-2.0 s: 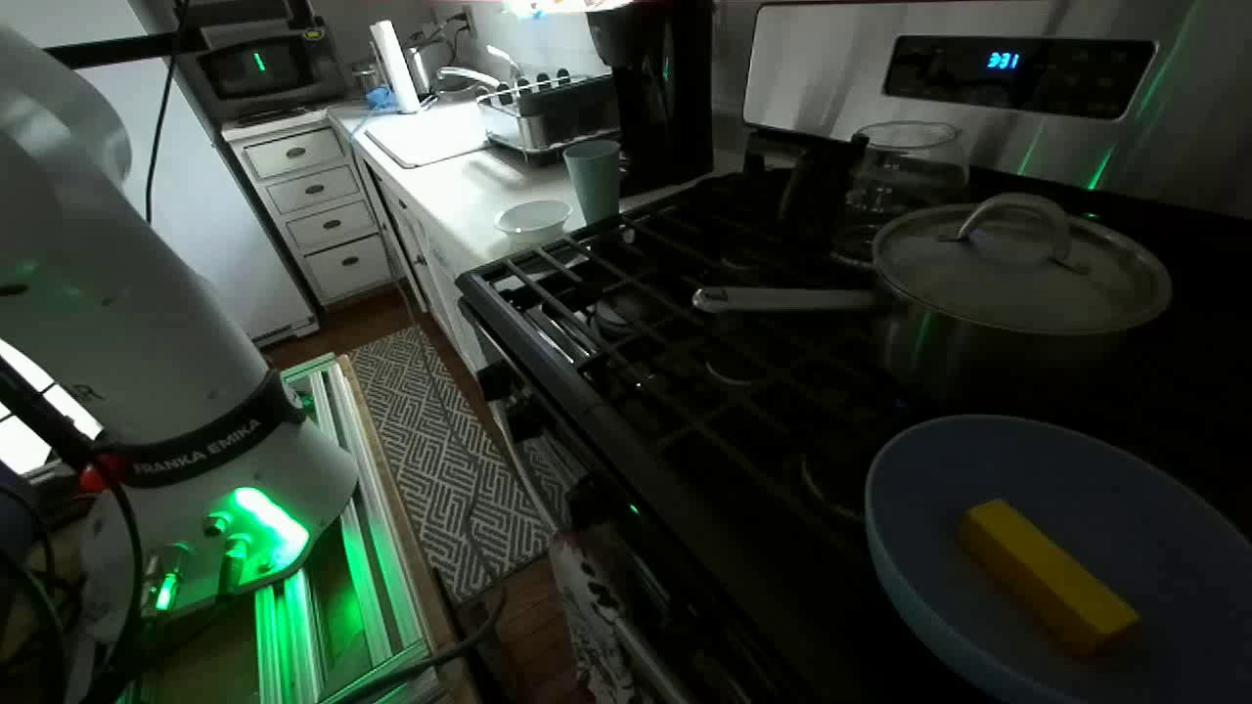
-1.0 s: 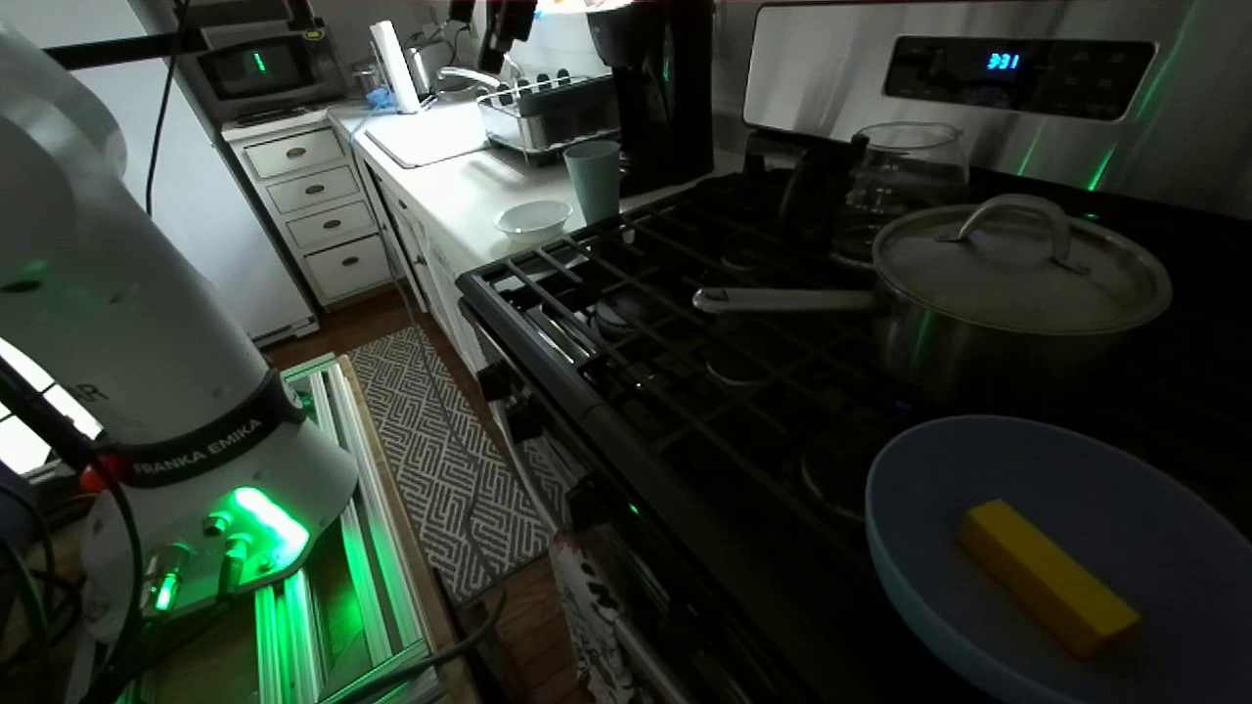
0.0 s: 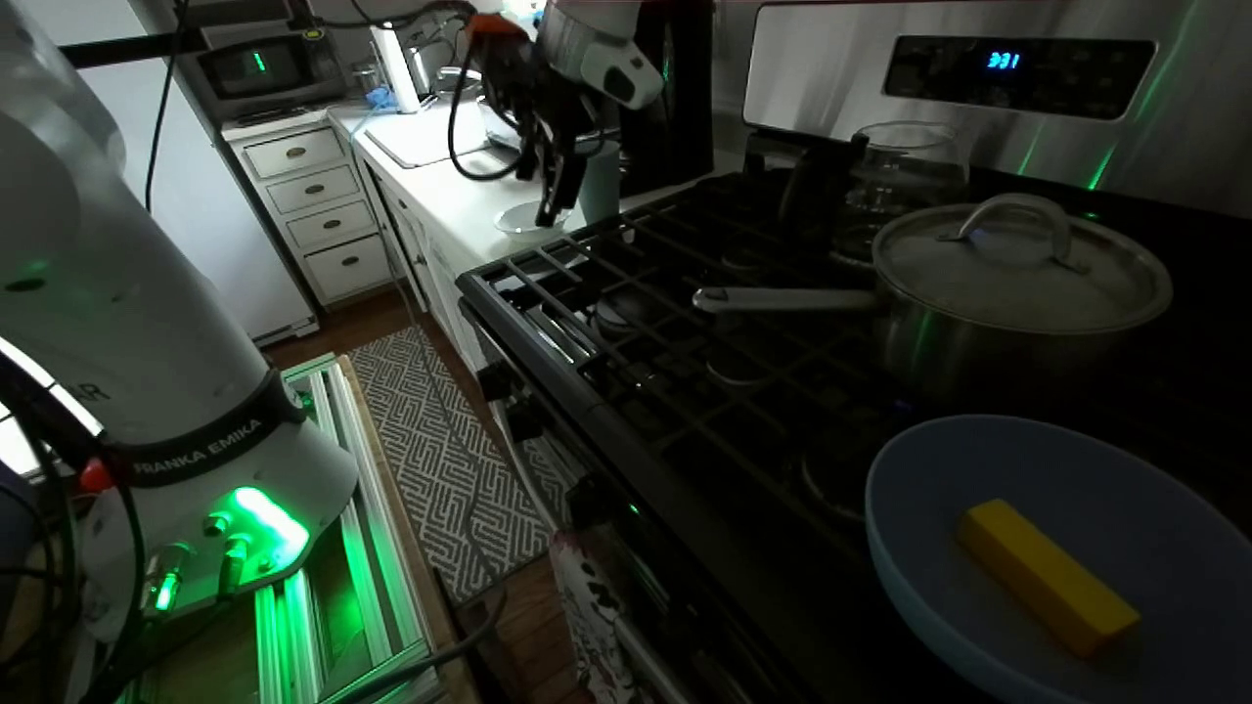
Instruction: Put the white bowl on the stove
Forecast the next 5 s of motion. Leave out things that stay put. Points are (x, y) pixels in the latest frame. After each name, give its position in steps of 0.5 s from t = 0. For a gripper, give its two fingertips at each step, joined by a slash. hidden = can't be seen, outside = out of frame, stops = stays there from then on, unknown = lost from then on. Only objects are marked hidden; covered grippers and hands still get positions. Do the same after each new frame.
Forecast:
gripper: (543, 220)/(525, 178) (543, 220)/(524, 178) (541, 225)/(520, 183) (539, 230)/(524, 204) (539, 237)/(524, 217) (537, 228)/(534, 225) (539, 221)/(537, 218) (551, 212)/(549, 208) (549, 220)/(542, 208) (556, 234)/(529, 210) (564, 224)/(529, 197)

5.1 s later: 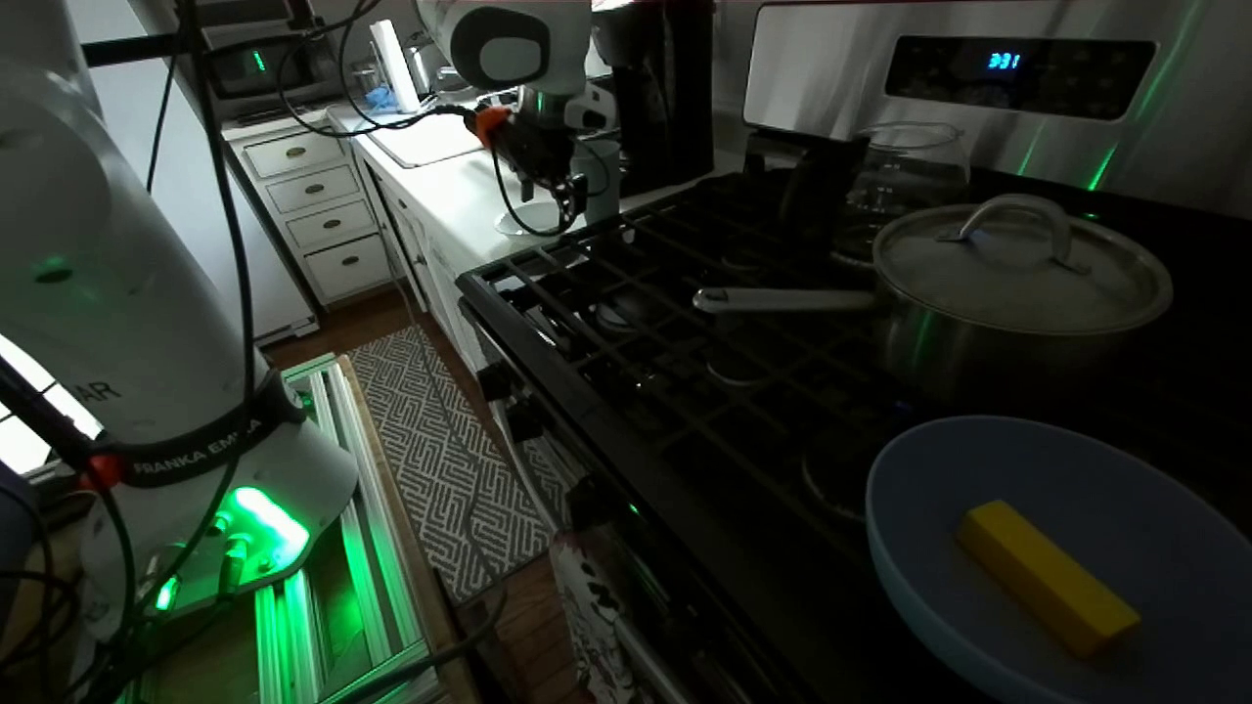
small white bowl: (530, 225) (528, 227) (523, 226) (519, 223) (495, 214) (471, 205) (476, 206) (528, 223) (581, 220) (634, 212) (685, 192)
gripper: (564, 224)/(530, 198) (557, 234)/(539, 220) (549, 229)/(545, 226) (544, 219)/(542, 216) (539, 202)/(537, 198) (480, 199)/(477, 195) (478, 215)/(477, 211) (521, 235)/(521, 231) (581, 212)/(581, 208) (621, 219)/(622, 214) (665, 205)/(666, 201)

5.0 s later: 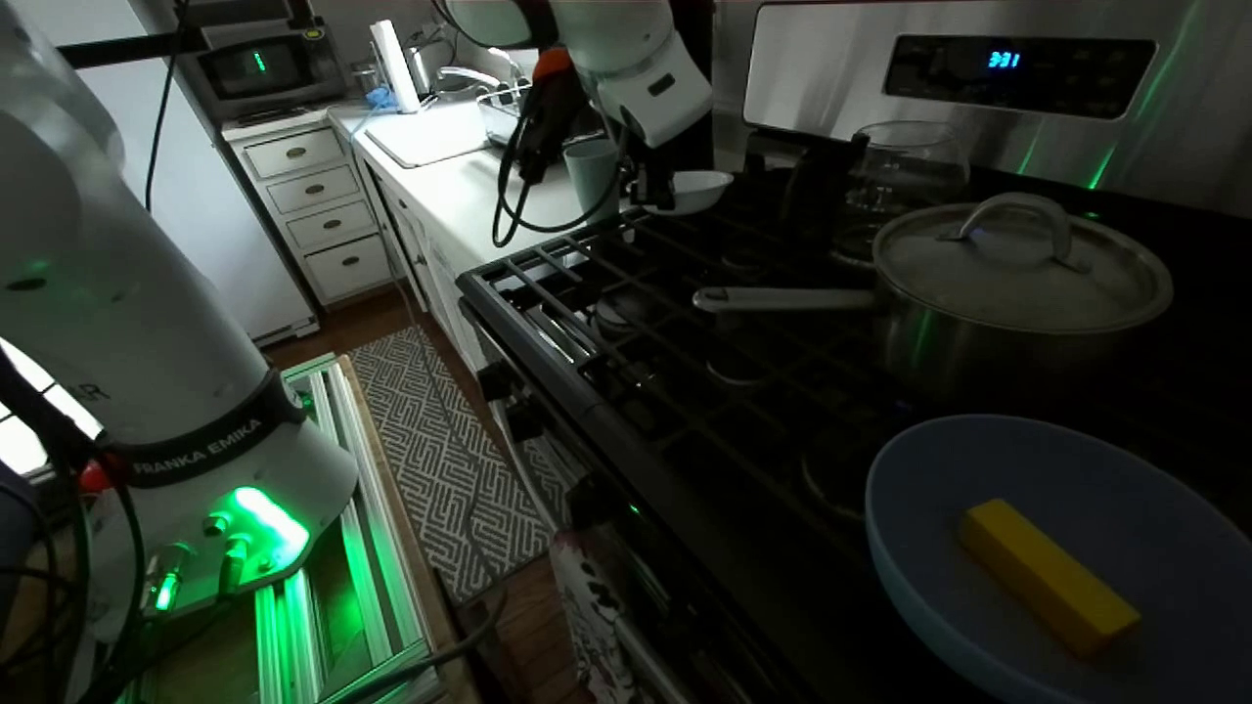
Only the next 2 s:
small white bowl: (685, 192) (693, 191) (694, 203) (690, 213) (686, 223)
gripper: (665, 205)/(666, 201) (671, 203)/(672, 199) (672, 221)/(673, 216) (665, 242)/(666, 236) (670, 265)/(675, 230)

